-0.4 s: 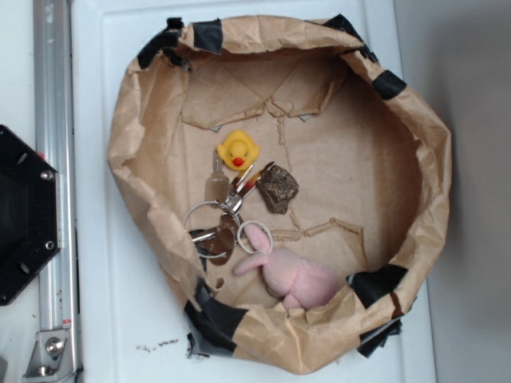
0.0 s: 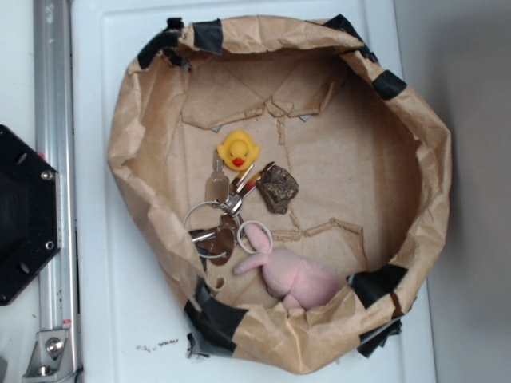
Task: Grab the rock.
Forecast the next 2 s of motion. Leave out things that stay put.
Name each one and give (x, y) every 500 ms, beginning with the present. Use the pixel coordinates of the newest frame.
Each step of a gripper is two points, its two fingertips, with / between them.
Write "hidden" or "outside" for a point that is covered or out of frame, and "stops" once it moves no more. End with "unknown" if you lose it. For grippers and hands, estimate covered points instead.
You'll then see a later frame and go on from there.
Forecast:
yellow rubber duck: (238, 150) hidden (236, 150) (227, 158) (221, 163)
robot's right gripper: outside (184, 116)/(227, 199) (265, 132)/(321, 180) (269, 161)/(317, 209) (268, 193)/(306, 232)

